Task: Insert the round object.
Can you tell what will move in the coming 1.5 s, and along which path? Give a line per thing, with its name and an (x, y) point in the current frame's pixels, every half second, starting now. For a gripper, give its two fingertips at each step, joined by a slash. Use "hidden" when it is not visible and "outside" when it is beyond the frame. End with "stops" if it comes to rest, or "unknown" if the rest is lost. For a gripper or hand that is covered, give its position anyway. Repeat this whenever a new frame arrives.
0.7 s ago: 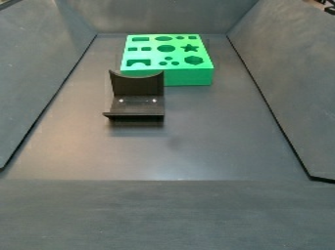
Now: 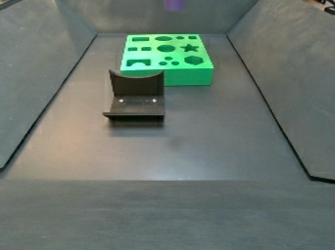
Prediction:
purple cylinder: (174, 2) (171, 16) (168, 30) (166, 41)
robot gripper: outside outside (158, 29)/(179, 28) (156, 41)/(177, 40)

